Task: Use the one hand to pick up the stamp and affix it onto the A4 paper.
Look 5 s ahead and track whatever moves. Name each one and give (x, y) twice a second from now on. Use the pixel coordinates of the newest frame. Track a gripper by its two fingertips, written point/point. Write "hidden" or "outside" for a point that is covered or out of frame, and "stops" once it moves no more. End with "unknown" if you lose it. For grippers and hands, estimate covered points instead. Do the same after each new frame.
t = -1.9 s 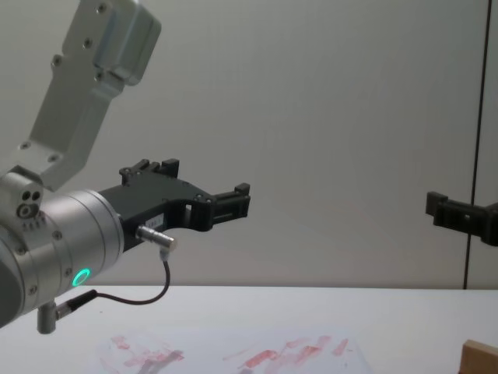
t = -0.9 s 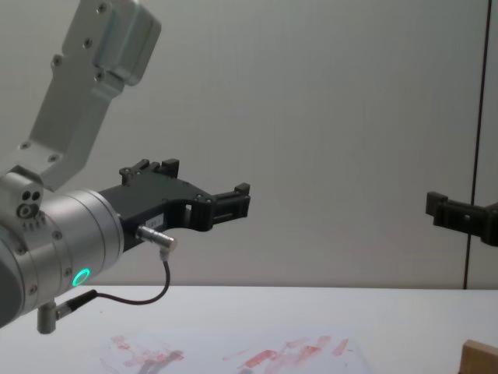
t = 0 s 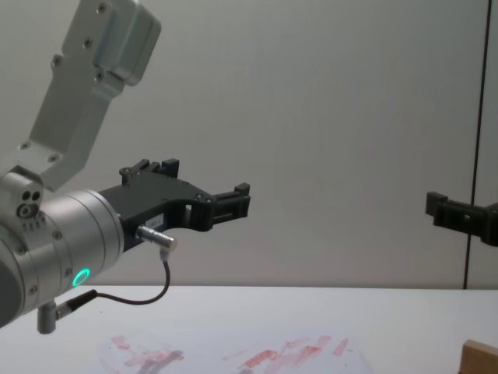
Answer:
wooden stamp: (482, 362) (482, 362) (482, 362) (482, 362) (482, 362) (482, 362) (485, 359) (489, 356) (474, 329) (420, 305) (347, 294)
robot's right gripper: (427, 205)/(495, 192) (437, 224)/outside (489, 298)/outside (494, 336)/outside (476, 364)/outside outside (469, 371)/outside (481, 366)/(494, 360) (469, 346)/(482, 340) (400, 288)/(412, 284) (326, 289)/(338, 284)

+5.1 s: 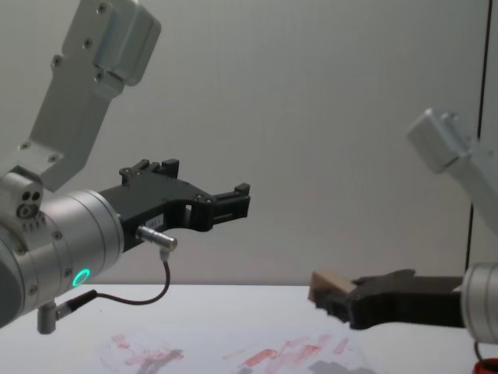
wooden stamp: (333, 291) (299, 341) (287, 366) (307, 332) (326, 298) (364, 271) (453, 271) hidden hidden hidden hidden
robot's right gripper: (317, 298)/(328, 292) (285, 350)/(296, 341) outside/(286, 370) outside (279, 338)/(290, 330) (349, 274)/(361, 269) (461, 284)/(474, 279) outside outside outside (486, 342)/outside

